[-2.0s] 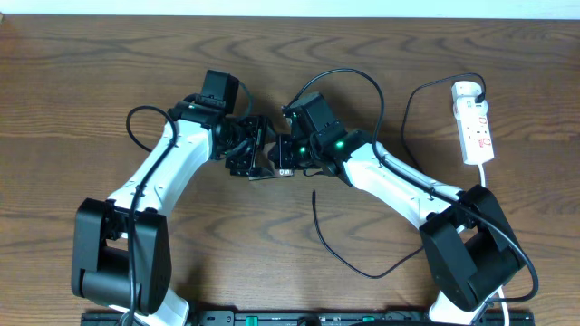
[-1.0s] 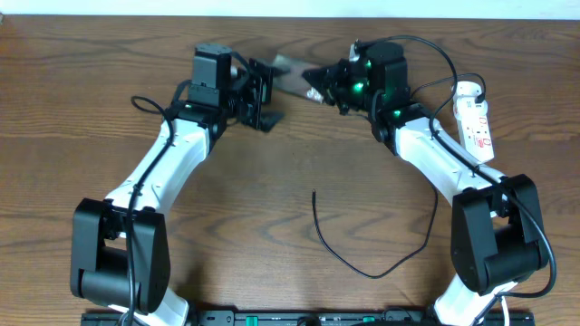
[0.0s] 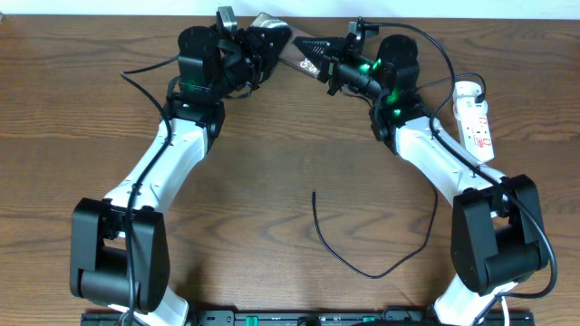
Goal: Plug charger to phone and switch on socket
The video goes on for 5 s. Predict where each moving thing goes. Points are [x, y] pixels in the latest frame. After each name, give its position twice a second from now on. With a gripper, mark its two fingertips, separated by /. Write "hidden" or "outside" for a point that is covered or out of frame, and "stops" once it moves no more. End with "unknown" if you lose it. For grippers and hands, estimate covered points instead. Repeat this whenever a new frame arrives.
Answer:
Galaxy phone: [285, 46] [282, 43] [278, 44] [272, 44] [268, 43] [207, 43] [213, 69] [212, 76] [210, 79] [207, 80] [199, 80]
robot's left gripper: [289, 37]/[291, 29] [287, 34]/[288, 30] [281, 28]/[282, 25] [280, 26]/[281, 25] [273, 24]/[273, 23] [213, 26]/[213, 24] [228, 57]/[228, 56] [230, 64]/[230, 63] [231, 68]/[231, 68] [217, 66]/[217, 65] [214, 65]/[214, 65]
robot's right gripper: [296, 43]/[296, 44] [293, 43]/[293, 44] [286, 44]/[285, 45] [279, 44]/[279, 58] [273, 37]/[274, 72] [280, 47]/[288, 72] [293, 76]/[324, 97] [302, 127]/[342, 129] [285, 176]/[322, 171] [300, 189]/[334, 186] [302, 200]/[328, 198]

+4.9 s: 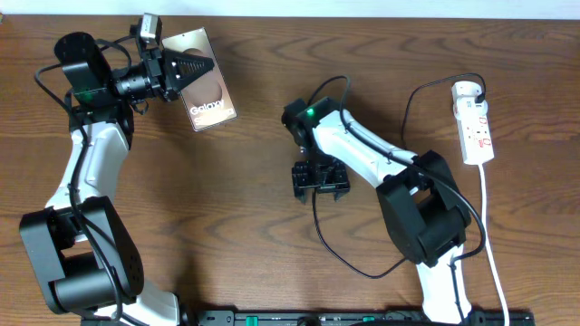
Galaxy phone: [199, 80] [199, 80] [199, 80] [199, 80] [199, 80] [199, 80] [200, 79] [204, 75] [208, 71] [208, 67] [200, 65]
black charging cable: [435, 195] [435, 195] [435, 195] [435, 195] [435, 195] [431, 194] [411, 190] [402, 187] [393, 184] [386, 181] [386, 183]
robot's left gripper: [214, 65]/[214, 65] [214, 65]/[214, 65] [214, 65]/[214, 65] [214, 65]/[214, 65] [214, 65]/[214, 65] [214, 65]/[214, 65] [214, 65]/[214, 65] [214, 65]/[214, 65] [227, 59]/[227, 59] [220, 51]/[220, 50] [214, 49]/[214, 49]
robot's right gripper: [304, 200]/[332, 198] [308, 203]/[329, 201] [316, 200]/[318, 200] [314, 202]/[320, 202] [316, 203]/[319, 203] [317, 202]/[317, 202] [285, 123]/[285, 123] [279, 122]/[279, 122] [252, 146]/[252, 146] stops

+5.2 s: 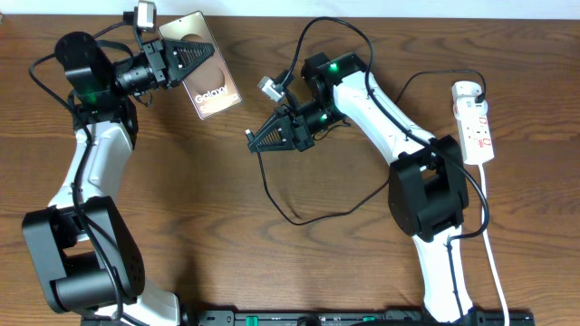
Galaxy phone: [200, 65] [216, 68] [216, 68] [217, 68] [220, 67] [222, 66] [222, 66] [221, 67] [219, 65] [216, 58] [215, 52]
robot's left gripper: [214, 50]/[214, 49] [230, 53]/[230, 53] [232, 53]/[232, 53] [232, 52]/[232, 52] [239, 50]/[239, 50] [237, 51]/[238, 51] [237, 53]/[237, 53] [237, 53]/[237, 53] [237, 55]/[237, 55] [235, 46]/[235, 46] [234, 42]/[234, 42]
robot's right gripper: [251, 147]/[251, 147] [249, 143]/[249, 143] [247, 138]/[247, 138] [246, 136]/[246, 136] [245, 134]/[245, 134] [244, 132]/[244, 132] [244, 132]/[244, 132] [244, 132]/[244, 132] [244, 131]/[244, 131] [241, 122]/[241, 122] [239, 111]/[239, 111]

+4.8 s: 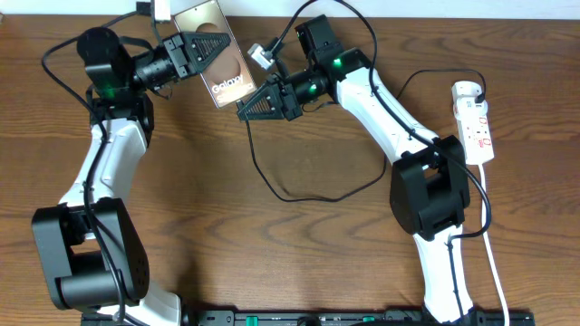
Galaxy phone: [215, 53] [214, 51] [225, 62] [211, 67] [120, 65] [148, 84] [189, 153] [200, 174] [205, 176] [208, 180] [209, 182]
black charging cable: [382, 176] [381, 175] [381, 175] [372, 175] [343, 156] [349, 165] [379, 189] [387, 196] [390, 202] [392, 206] [393, 208]
robot's left gripper: [232, 40]/[233, 40] [234, 43]/[234, 43] [250, 62]/[250, 62] [229, 60]/[229, 60] [134, 54]/[134, 54] [164, 77]/[164, 77] [199, 153]/[199, 152] [203, 172]/[203, 171] [202, 179]/[207, 168] [204, 192]/[212, 167] [202, 202]/[210, 174]
robot's right gripper: [239, 113]/[239, 113] [239, 110]/[239, 110] [242, 108]/[239, 104] [246, 109]/[239, 101] [263, 94]/[282, 100] [316, 65]/[357, 69] [363, 33]/[417, 35] stops

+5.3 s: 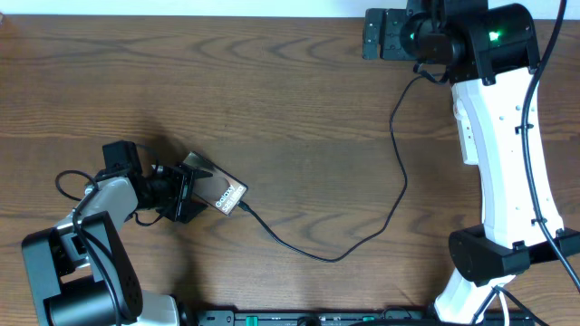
robot's left gripper: [200, 209]/[207, 179] [173, 195]/[189, 165] [156, 135]/[181, 111] [156, 133]/[181, 109] [156, 133]/[181, 110] [156, 134]/[181, 110] [157, 136]/[182, 113] [157, 136]/[182, 113] [157, 136]/[183, 113] [157, 136]/[183, 113] [158, 149]/[184, 124]
robot's right gripper: [367, 34]/[422, 36] [393, 27]/[449, 33] [516, 26]/[562, 51] [468, 90]/[492, 108] [463, 100]/[490, 115] [454, 106]/[483, 118] [451, 108]/[481, 120] [456, 103]/[486, 118] [534, 46]/[577, 73] [540, 45]/outside [540, 45]/outside

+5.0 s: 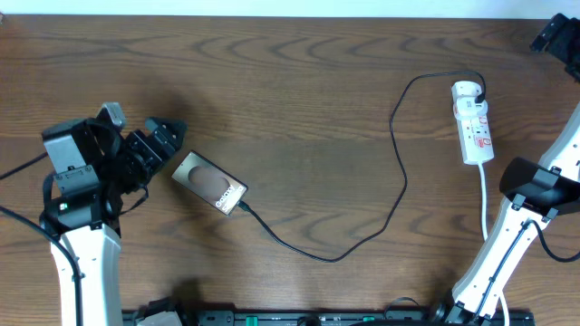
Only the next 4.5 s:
robot's left gripper: [158, 149]/[184, 124] [119, 174]/[164, 153] [125, 192]/[170, 177] [154, 189]/[202, 189] stops
robot's right gripper: [540, 45]/outside [540, 46]/outside [540, 46]/outside [540, 46]/outside [540, 46]/outside [540, 46]/outside [540, 45]/outside outside [466, 33]/[513, 51] [448, 127]/[492, 139]

